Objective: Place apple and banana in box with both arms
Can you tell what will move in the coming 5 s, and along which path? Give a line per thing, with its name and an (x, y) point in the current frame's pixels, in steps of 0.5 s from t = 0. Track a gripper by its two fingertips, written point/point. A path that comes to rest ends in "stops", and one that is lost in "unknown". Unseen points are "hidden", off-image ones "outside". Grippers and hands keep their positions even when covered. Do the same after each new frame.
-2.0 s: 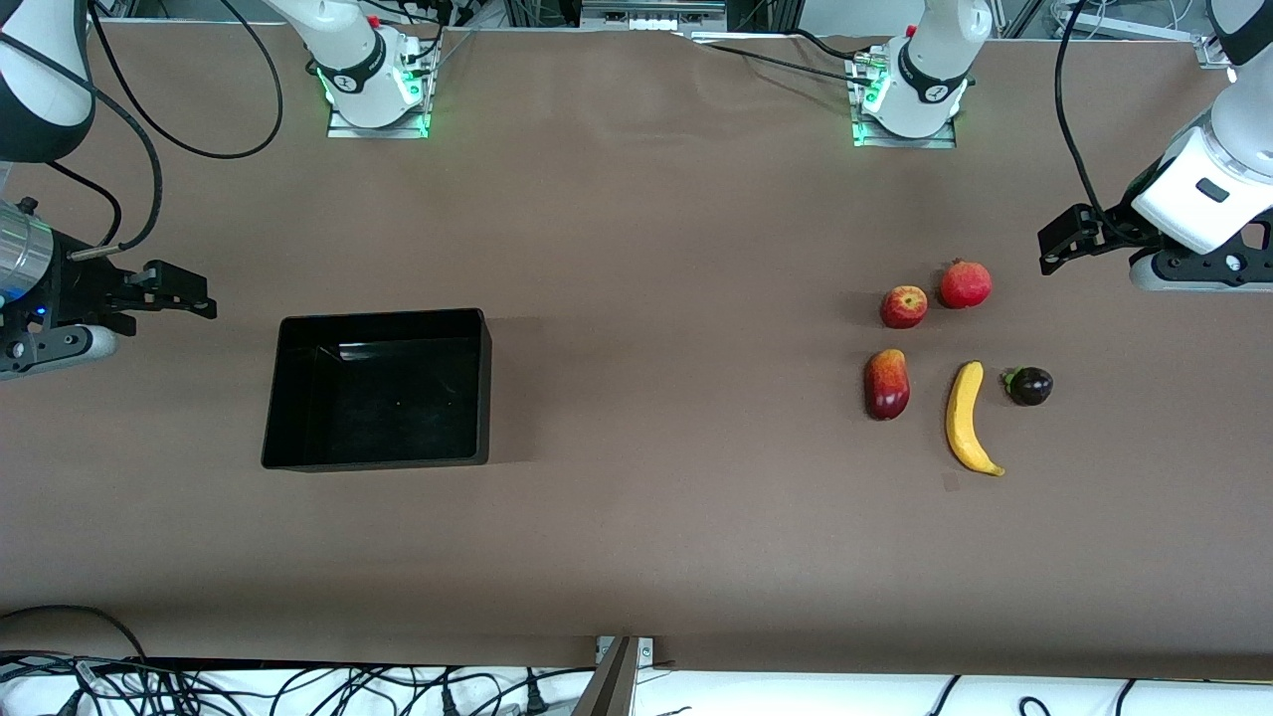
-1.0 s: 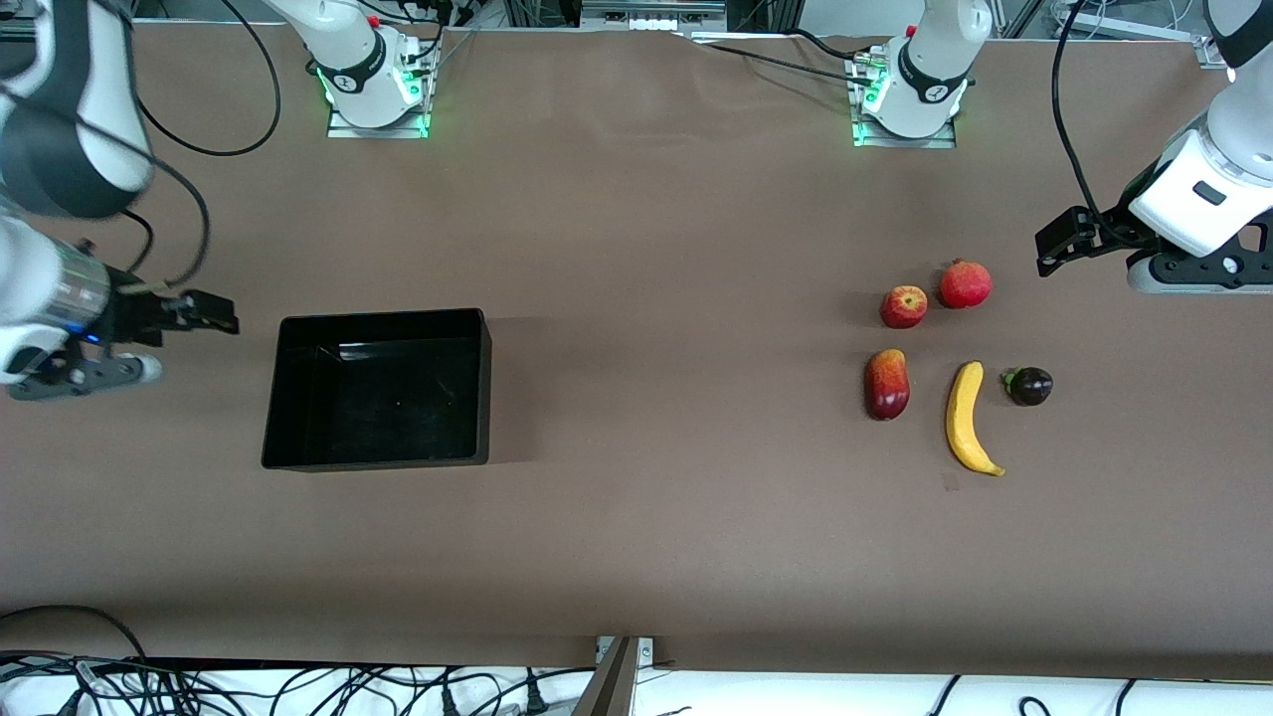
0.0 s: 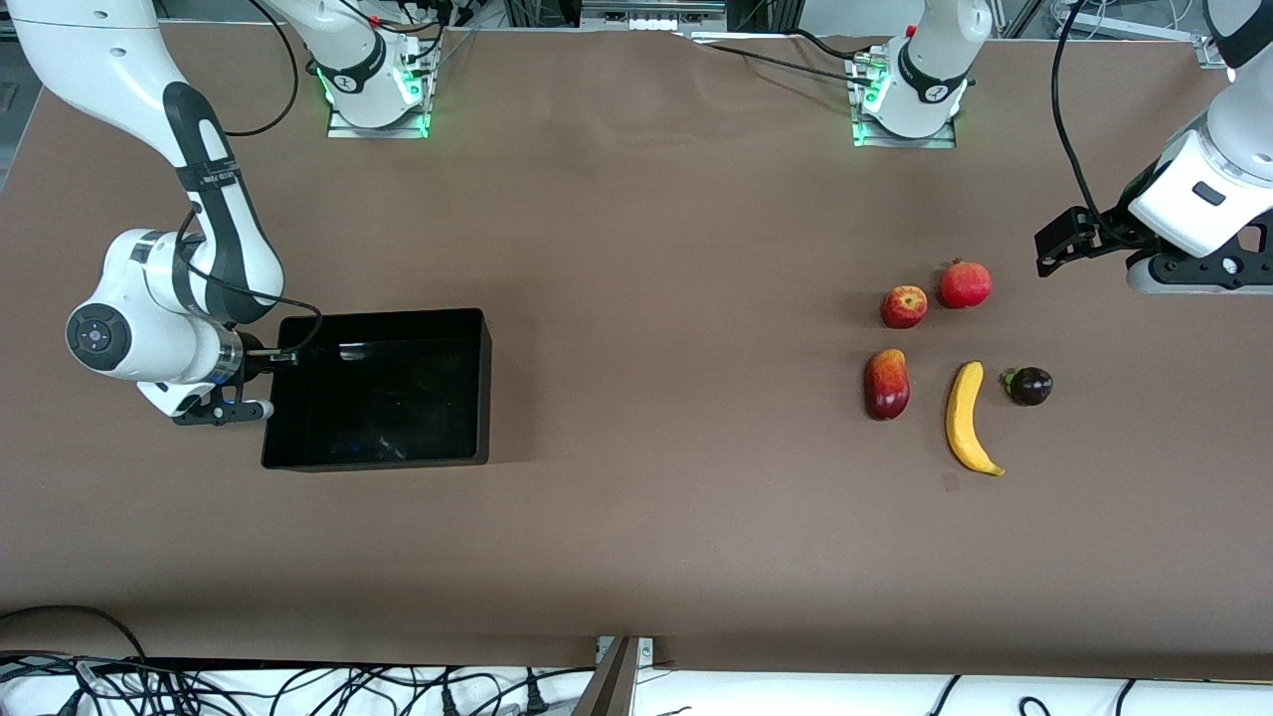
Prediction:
black box: (378, 390) (380, 397) (483, 399) (658, 368) (740, 355) stops
robot's left gripper: (1043, 270)/(1124, 270) (1042, 269)/(1124, 269) (1042, 269)/(1123, 268) (1042, 268)/(1123, 268) (1038, 268)/(1119, 268) (1010, 242)/(1086, 243) (960, 276)/(1025, 278) (901, 310)/(955, 314) (884, 304)/(935, 312) (885, 304)/(920, 309) (895, 299)/(935, 305)
robot's right gripper: (266, 366)/(303, 364) (284, 378)/(287, 377) (376, 387)/(379, 386) (569, 341)/(572, 341) (635, 336)/(637, 336) (637, 341)/(652, 340) (518, 374)/(578, 371) (288, 332)/(361, 325) (184, 245)/(259, 237) (159, 244)/(234, 234) (145, 243)/(222, 237)

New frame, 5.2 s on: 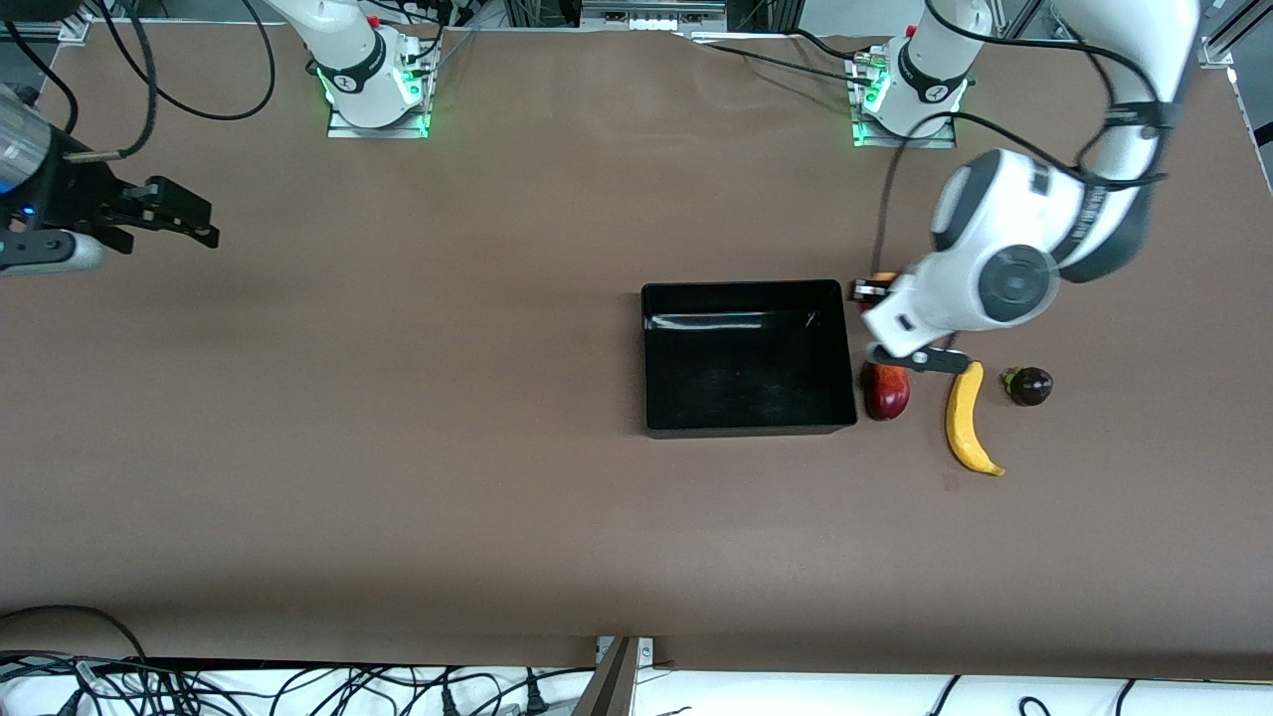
small red apple: (881, 292) (794, 315) hidden (790, 340) (790, 340) (790, 340) (790, 340) (790, 340) (790, 340) hidden hidden
yellow banana: (967, 420) (967, 420) (967, 420) (967, 420) (967, 420) (967, 420) (962, 413) (940, 400) (813, 368) (722, 369) (714, 374)
robot's left gripper: (863, 296)/(903, 300) (769, 318)/(807, 316) (767, 339)/(805, 337) (787, 347)/(843, 341) (940, 376)/(999, 374) (932, 395)/(985, 402) (951, 395)/(971, 399) (933, 379)/(954, 383) (783, 345)/(805, 350) (693, 355)/(713, 358) (710, 364)/(758, 367)
robot's right gripper: (134, 245)/(212, 240) (115, 253)/(195, 249) stops

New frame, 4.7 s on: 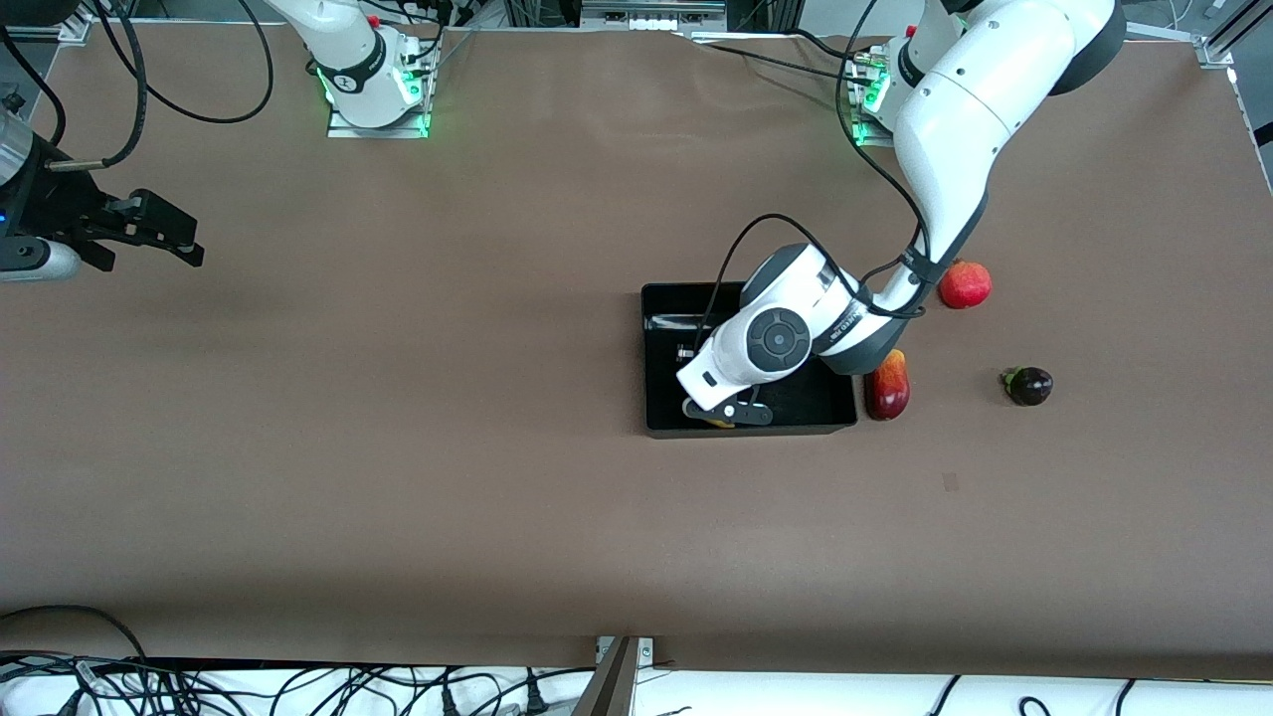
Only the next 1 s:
robot's left gripper: (694, 361)/(722, 364) (779, 363)/(840, 361) (936, 338)/(1006, 334)

